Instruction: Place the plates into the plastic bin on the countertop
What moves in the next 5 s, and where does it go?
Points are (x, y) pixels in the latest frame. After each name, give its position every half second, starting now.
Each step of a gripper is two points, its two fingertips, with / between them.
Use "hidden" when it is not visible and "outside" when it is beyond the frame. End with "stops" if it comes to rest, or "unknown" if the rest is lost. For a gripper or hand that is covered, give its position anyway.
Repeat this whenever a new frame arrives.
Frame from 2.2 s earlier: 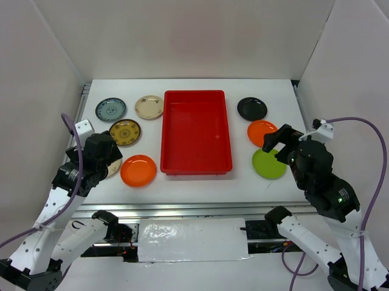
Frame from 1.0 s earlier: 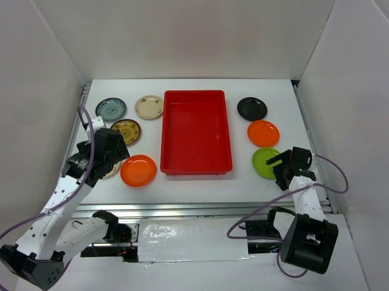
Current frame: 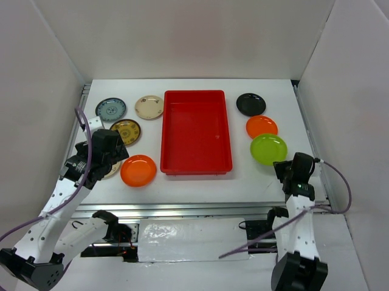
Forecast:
green plate: (269, 149) (231, 123) (192, 114) (192, 120) stops
yellow patterned plate: (125, 132) (125, 132) (125, 132) (125, 132) (125, 132) (126, 130) (128, 127) (133, 103) (181, 102) (195, 112) (191, 117)
robot's left gripper: (98, 158)/(120, 150) (95, 158)/(117, 149) (96, 157)/(119, 148) (92, 151)/(111, 139) (101, 133)/(114, 121) (105, 136)/(115, 129) (112, 132)/(114, 131) (111, 100)/(112, 100) (171, 105)/(172, 104) (180, 105)/(181, 105) (172, 115)/(185, 111)
robot's right gripper: (275, 164)/(275, 164) (228, 112)/(228, 112) (204, 120)/(205, 121) (193, 96)/(208, 105) (198, 154)/(204, 150) (208, 162)/(213, 154) (210, 162)/(215, 155) (212, 155)/(220, 151) (229, 138)/(239, 140) (256, 131)/(266, 144) (261, 132)/(270, 147)

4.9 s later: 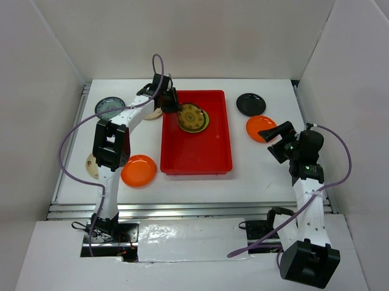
orange plate: (262, 129) (262, 129) (262, 129) (262, 129) (258, 124) (215, 104) (194, 116) stops
blue patterned plate: (110, 109) (110, 109) (110, 109) (110, 109) (110, 109) (110, 109) (110, 109) (110, 109) (110, 108) (112, 106) (119, 87)
robot's left gripper: (176, 112)/(182, 110) (171, 101)/(189, 96) (121, 116)/(139, 107) (100, 130)/(116, 119) (94, 136)/(110, 124) (94, 136)/(110, 123) (92, 134)/(107, 121) (96, 134)/(106, 119) (98, 127)/(105, 112) (101, 117)/(101, 117) (106, 89)/(106, 89)
robot's right gripper: (260, 132)/(269, 147) (272, 132)/(281, 150) (268, 132)/(276, 147) (270, 139)/(270, 140) (271, 131)/(271, 131) (224, 108)/(224, 108) (204, 117)/(209, 120) (194, 102)/(211, 110) (193, 135)/(206, 138) (202, 133)/(212, 133) (211, 129)/(221, 130)

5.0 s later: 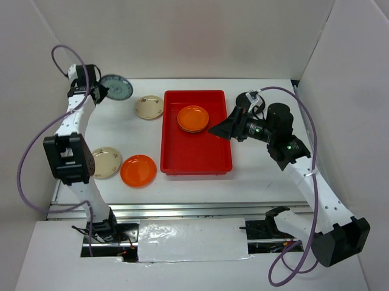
blue patterned plate: (115, 87) (180, 84) (193, 112) (193, 117) (193, 118) (193, 118) (193, 118) (193, 118) (193, 118) (193, 118) hidden
cream floral plate: (150, 107) (150, 107) (150, 107) (150, 107) (150, 107) (150, 107) (150, 106) (128, 102) (177, 80) (194, 115) (191, 116)
robot's left gripper: (104, 94)/(104, 94) (165, 85)/(165, 85) (176, 109)/(180, 108) (152, 99)/(170, 92) (119, 110)/(132, 99) (128, 115)/(138, 105) (136, 111)/(137, 110) (116, 111)/(116, 111) (167, 84)/(167, 84) (178, 110)/(180, 109) (162, 95)/(180, 90)
robot's right gripper: (209, 129)/(220, 130) (238, 120)/(249, 128) (249, 121)/(258, 131) (249, 121)/(258, 131) (247, 123)/(255, 132) (246, 124)/(254, 133) (246, 124)/(253, 132) (246, 123)/(253, 132) (248, 120)/(256, 132) (248, 119)/(256, 131) (254, 114)/(263, 130)

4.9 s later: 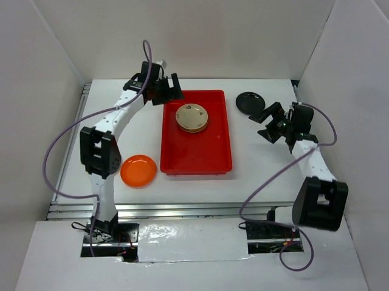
black plate: (250, 103) (250, 103) (251, 102) (251, 95) (222, 88) (188, 108) (192, 116) stops
cream floral plate: hidden (103, 162) (103, 162) (103, 162) (103, 162) (103, 162) (103, 162) (103, 162) (103, 162) (104, 158) (100, 149)
robot's left gripper: (168, 102)/(184, 98) (117, 115)/(135, 106) (109, 152)/(126, 142) (97, 153)/(114, 141) (83, 164)/(99, 148) (81, 173)/(95, 156) (85, 177)/(98, 159) (91, 183)/(102, 165) (99, 191)/(105, 172) (97, 178)/(98, 167) (93, 167)/(93, 167)
robot's right gripper: (250, 117)/(259, 131) (258, 109)/(265, 124) (259, 106)/(263, 114) (260, 115)/(260, 115) (242, 77)/(242, 77) (199, 115)/(199, 115) (205, 115)/(208, 117) (198, 97)/(214, 105) (202, 127)/(213, 130) (208, 128)/(215, 129) (217, 127)/(223, 127)

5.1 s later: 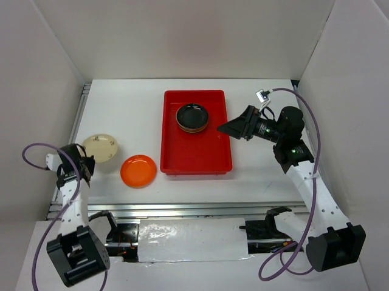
cream floral plate: (99, 148) (178, 102) (189, 109) (192, 115) stops
orange plate: (138, 170) (138, 170) (138, 170) (138, 170) (138, 170) (138, 170) (133, 168) (132, 137) (182, 99) (190, 112) (191, 114)
robot's left gripper: (92, 161)/(92, 161) (158, 98)/(158, 98) (173, 111)/(178, 109) (162, 109)/(181, 101) (106, 179)/(119, 162) (116, 186)/(126, 172) (123, 176)/(123, 176) (104, 152)/(104, 152) (166, 102)/(166, 102) (173, 109)/(185, 103) (144, 94)/(166, 88)
robot's right gripper: (218, 127)/(224, 127) (233, 123)/(241, 126) (237, 125)/(246, 130) (237, 125)/(246, 130) (227, 129)/(236, 134) (222, 131)/(231, 136) (221, 131)/(230, 136) (224, 128)/(233, 133) (243, 119)/(252, 129) (244, 120)/(252, 130) (244, 121)/(261, 127)

